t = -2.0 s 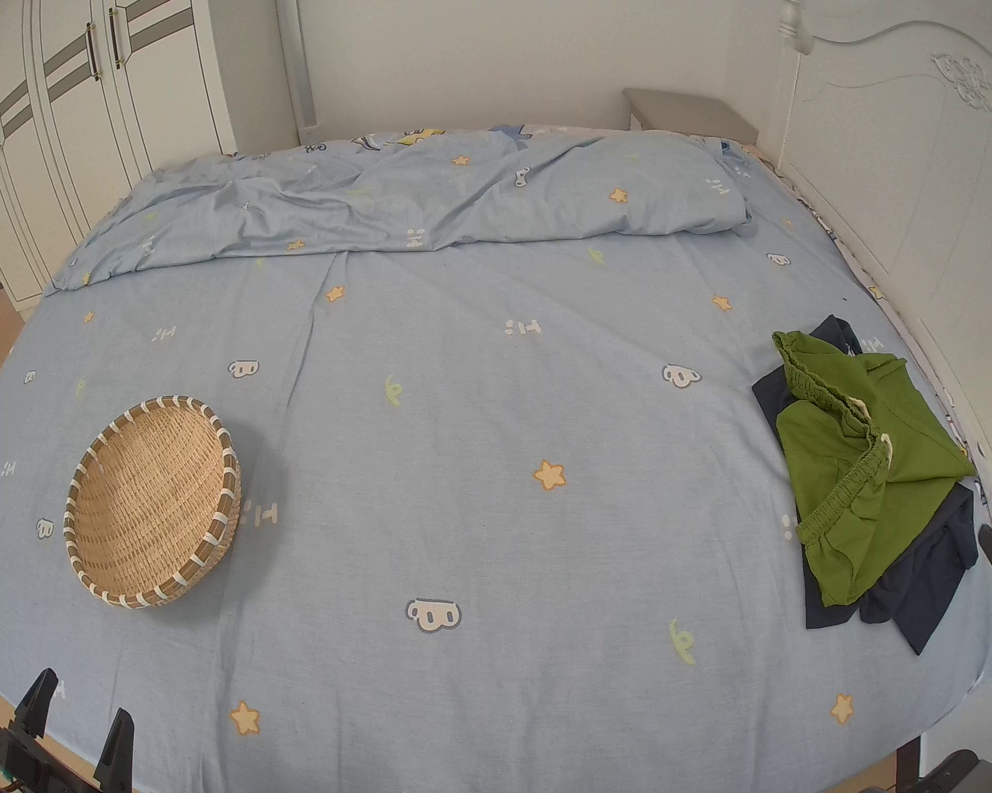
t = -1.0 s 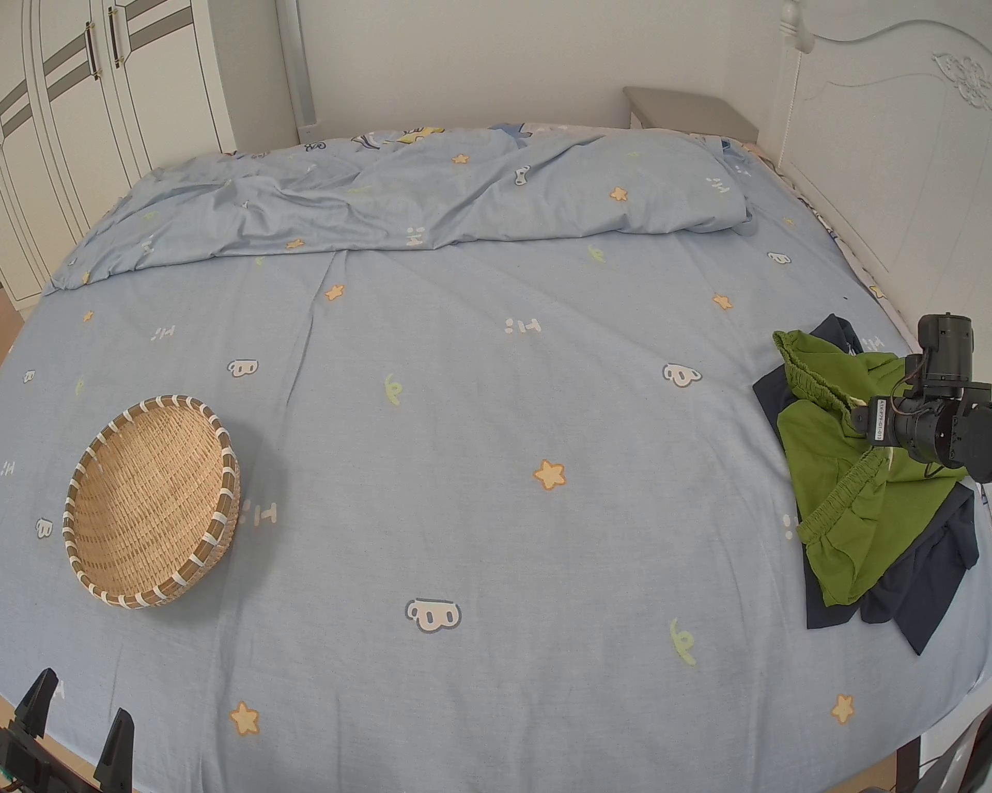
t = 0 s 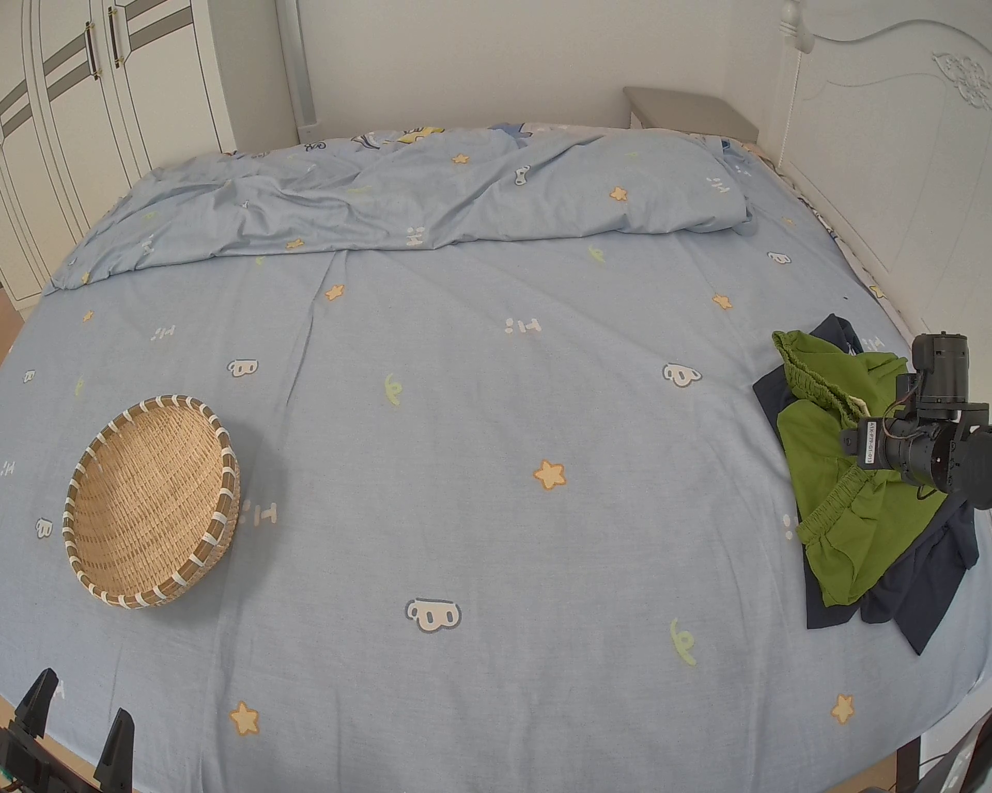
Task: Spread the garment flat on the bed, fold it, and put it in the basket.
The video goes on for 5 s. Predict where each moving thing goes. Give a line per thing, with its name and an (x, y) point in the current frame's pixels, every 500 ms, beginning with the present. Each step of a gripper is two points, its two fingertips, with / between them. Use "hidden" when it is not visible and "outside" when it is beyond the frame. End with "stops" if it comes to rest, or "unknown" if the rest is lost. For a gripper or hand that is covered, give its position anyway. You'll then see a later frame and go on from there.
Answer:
green drawstring shorts: (862, 460) (862, 460) (865, 462) (867, 464) (795, 484) (703, 509) (609, 520) (564, 535) (546, 541) stops
robot's left gripper: (49, 666)/(120, 708) (49, 666)/(119, 708) (49, 666)/(119, 708) (49, 666)/(120, 708) (49, 666)/(119, 708) (49, 666)/(119, 708) (49, 666)/(120, 708) (50, 666)/(120, 708) (49, 665)/(122, 709) (31, 598)/(82, 666) (197, 568)/(230, 580)
robot's right gripper: (837, 438)/(901, 434) (842, 440)/(886, 439) (859, 439)/(866, 439) (816, 442)/(824, 443) (733, 409)/(741, 411) (609, 400)/(619, 404) (413, 370)/(426, 375) (384, 434)/(422, 442) (370, 484)/(471, 491) (502, 456)/(591, 476) (676, 419)/(732, 455)

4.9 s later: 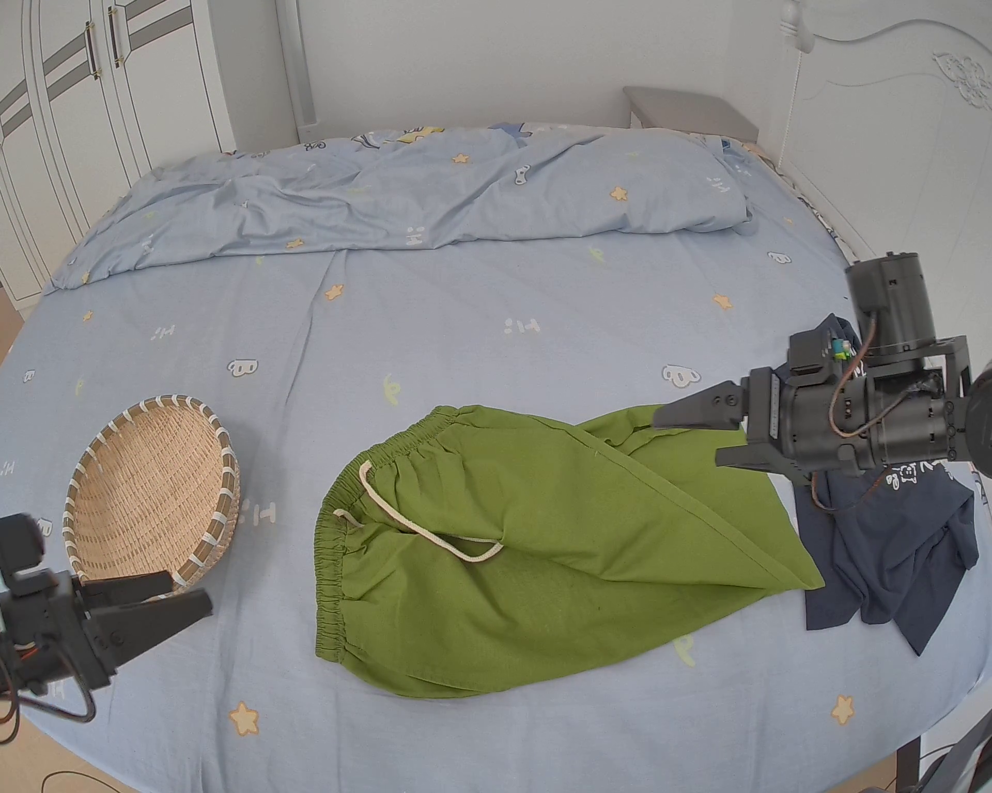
green drawstring shorts: (546, 541) (546, 541) (546, 541) (546, 541) (546, 541) (538, 542) (521, 561) stops
robot's left gripper: (163, 569)/(195, 591) (279, 609)/(316, 596) (305, 642)/(343, 632) (334, 642)/(373, 638) (344, 642)/(347, 641) (309, 655)/(313, 654) (281, 680)/(284, 678) stops
robot's right gripper: (650, 422)/(711, 457) (740, 418)/(784, 456) (750, 419)/(793, 457) (750, 420)/(793, 458) (749, 423)/(792, 459) (749, 460)/(793, 490) (750, 597)/(798, 601) (743, 648)/(789, 635) (724, 607)/(767, 591) (717, 617)/(760, 602) (735, 601)/(746, 597)

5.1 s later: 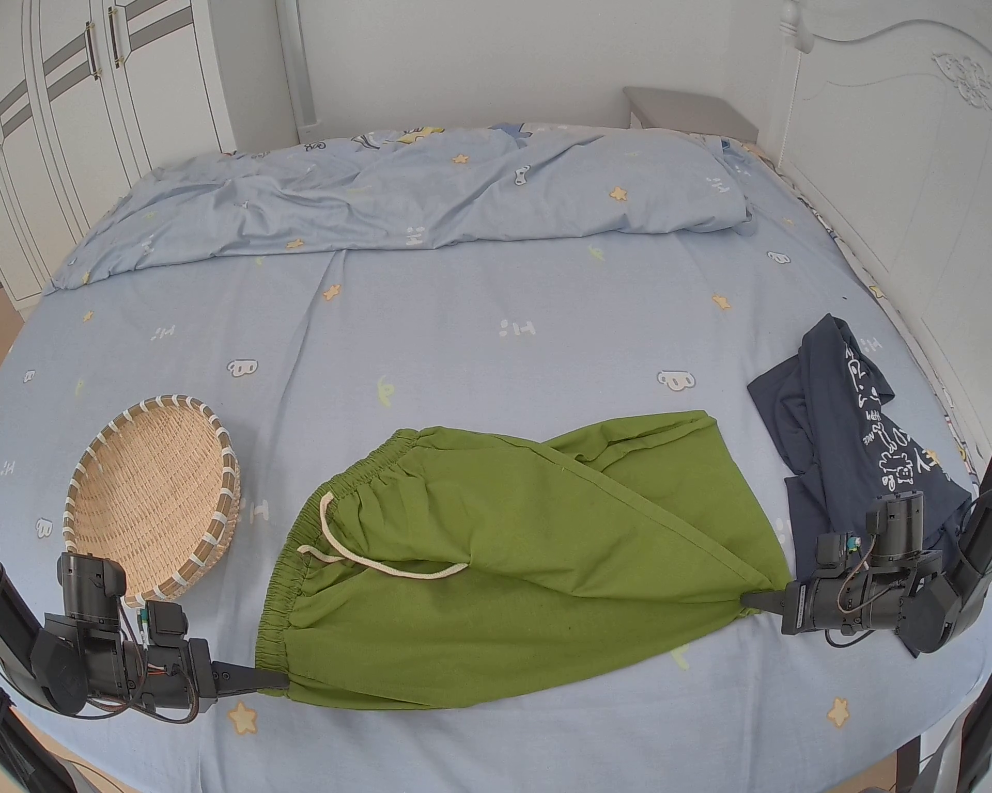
green drawstring shorts: (521, 561) (521, 562) (522, 592) (523, 622) (524, 652) stops
robot's left gripper: (277, 675)/(280, 673) (270, 674)/(272, 672) (249, 714)/(251, 712) (246, 743)/(249, 742) (237, 749)/(268, 740) (211, 696)/(242, 681) (219, 522)/(258, 508) (323, 445)/(374, 421) (369, 492)/(423, 474) (387, 512)/(442, 496) (416, 512)/(421, 511)
robot's right gripper: (739, 600)/(743, 599) (754, 596)/(759, 595) (769, 660)/(773, 658) (764, 712)/(769, 709) (733, 729)/(775, 704) (774, 703)/(820, 674) (834, 566)/(879, 545) (838, 479)/(881, 462) (821, 497)/(865, 473) stops

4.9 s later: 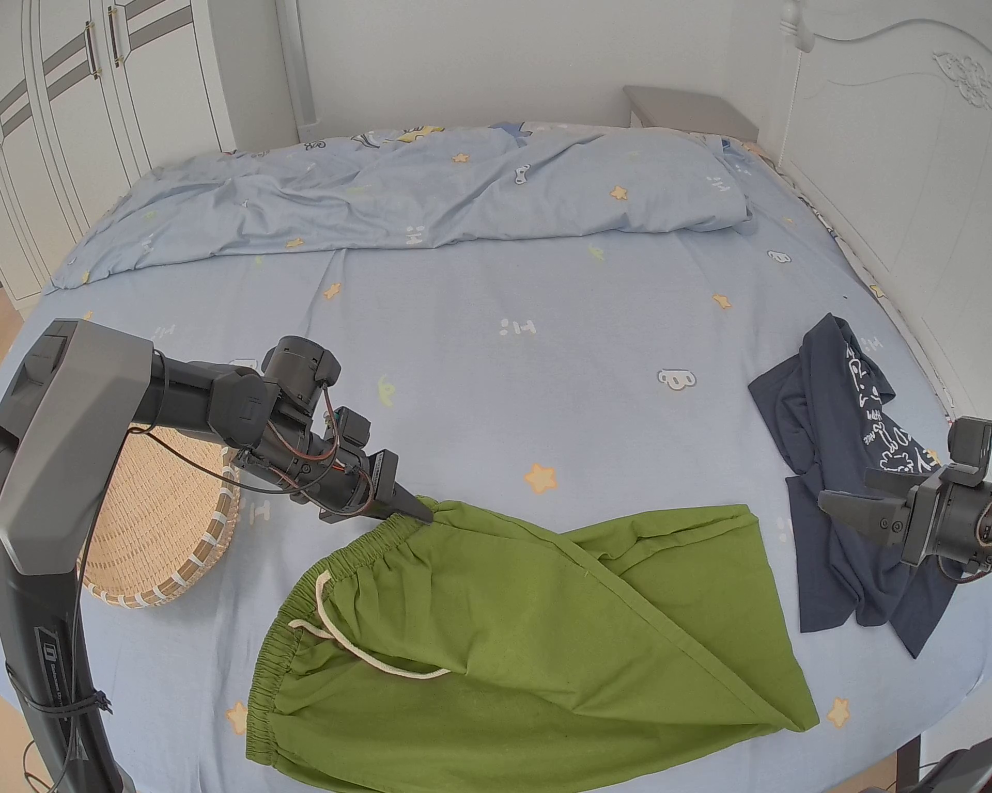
green drawstring shorts: (524, 652) (520, 646) (510, 635) (506, 630) (505, 630) (505, 630) (505, 630) (505, 626) (516, 610) (528, 578) (528, 554)
robot's left gripper: (412, 515)/(426, 511) (399, 489)/(405, 487) (359, 457)/(364, 454) (357, 463)/(362, 461) (352, 465)/(357, 463) (352, 466)/(358, 464) (352, 465)/(357, 463) (349, 458)/(354, 456) (322, 432)/(327, 430) (298, 414)/(303, 411) (284, 392)/(289, 390)
robot's right gripper: (817, 500)/(861, 477) (816, 501)/(860, 478) (800, 555)/(846, 529) (783, 630)/(829, 616) (766, 621)/(809, 613) (756, 619)/(799, 613) (776, 616)/(779, 616) (786, 583)/(789, 583) (777, 462)/(780, 462) (754, 350)/(757, 352) (725, 302)/(729, 303)

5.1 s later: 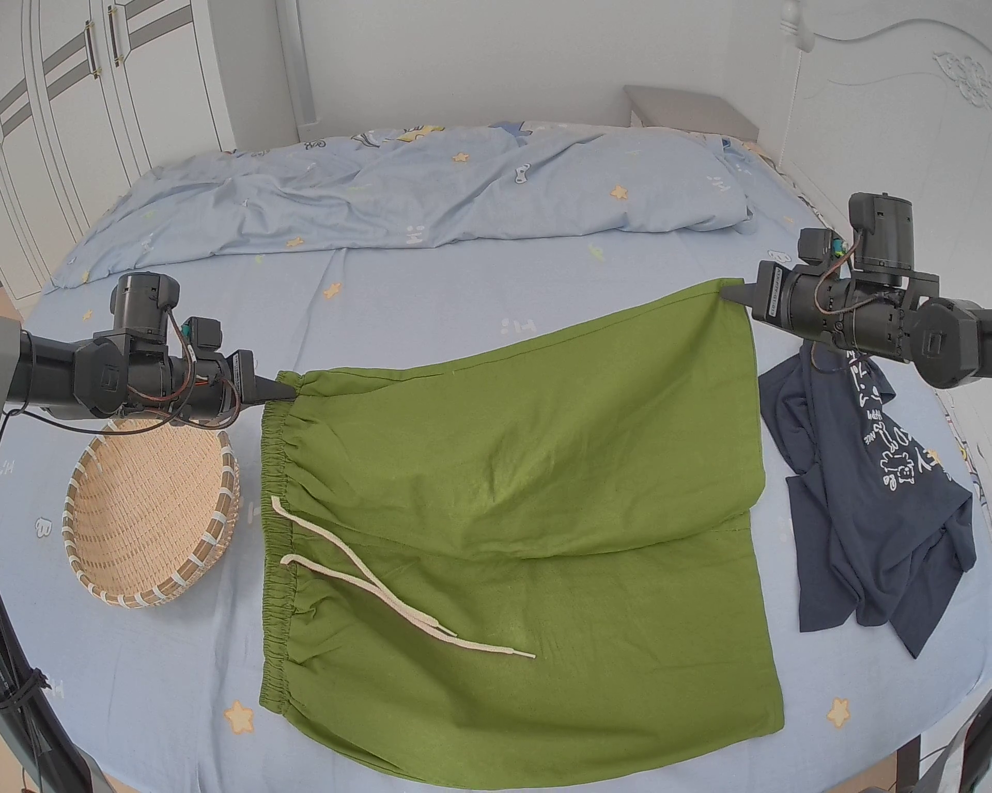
robot's left gripper: (283, 391)/(287, 388) (279, 375)/(283, 373) (289, 374)/(293, 372) (292, 369)/(297, 368) (275, 376)/(321, 362) (275, 418)/(321, 386) (267, 623)/(307, 595) (263, 669)/(302, 664) (274, 659)/(312, 653) (286, 645)/(297, 644) (271, 672)/(275, 671)
robot's right gripper: (718, 295)/(722, 296) (697, 298)/(701, 299) (700, 298)/(704, 299) (698, 315)/(702, 316) (669, 317)/(722, 332) (690, 373)/(744, 394) (714, 495)/(765, 515) (745, 535)/(785, 547) (748, 527)/(786, 539) (747, 532)/(785, 544) (745, 587)/(786, 592)

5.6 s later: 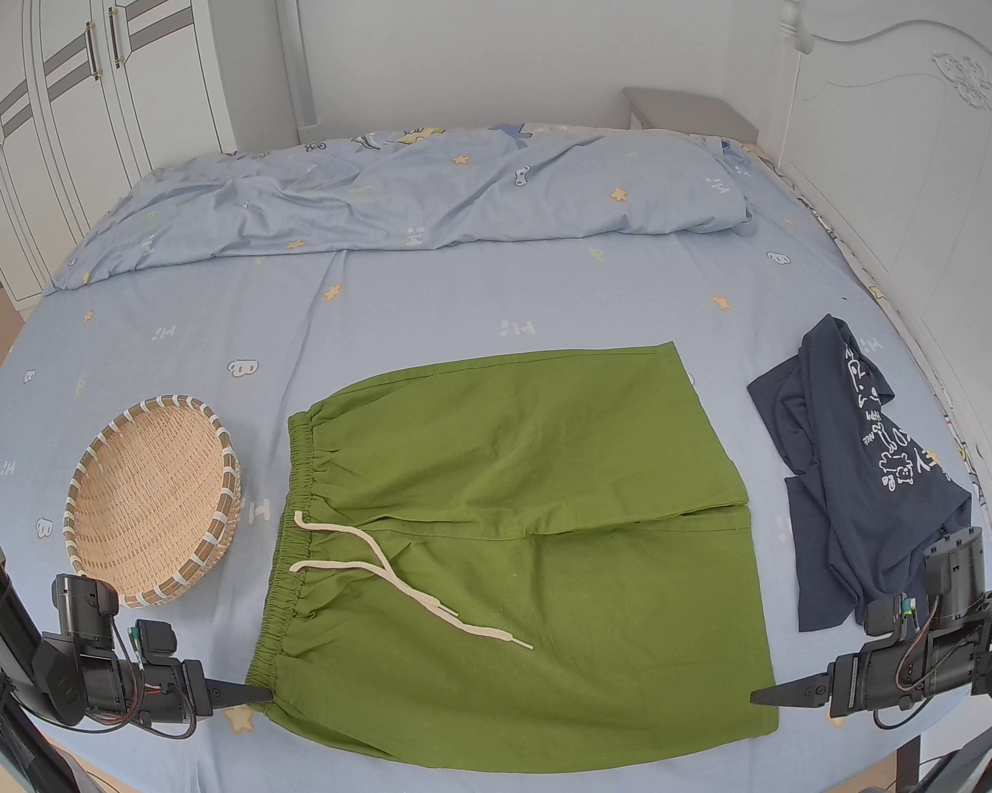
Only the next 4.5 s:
green drawstring shorts: (519, 558) (519, 558) (519, 558) (519, 558) (519, 558) (519, 561) (516, 578) (515, 591) (519, 562) (521, 496)
robot's left gripper: (261, 691)/(265, 690) (258, 683)/(261, 682) (256, 678)/(259, 677) (256, 680)/(259, 678) (255, 679)/(258, 677) (249, 675)/(252, 674) (240, 707)/(243, 705) (236, 728)/(239, 726) (215, 658)/(218, 654) (216, 522)/(219, 516)
robot's right gripper: (749, 697)/(793, 689) (730, 710)/(772, 697) (716, 734)/(753, 723) (712, 736)/(747, 727) (710, 733)/(744, 726) (734, 730)/(737, 729) (746, 765)/(750, 764) (764, 769)/(767, 768) (798, 629)/(801, 629) (791, 447)/(794, 449)

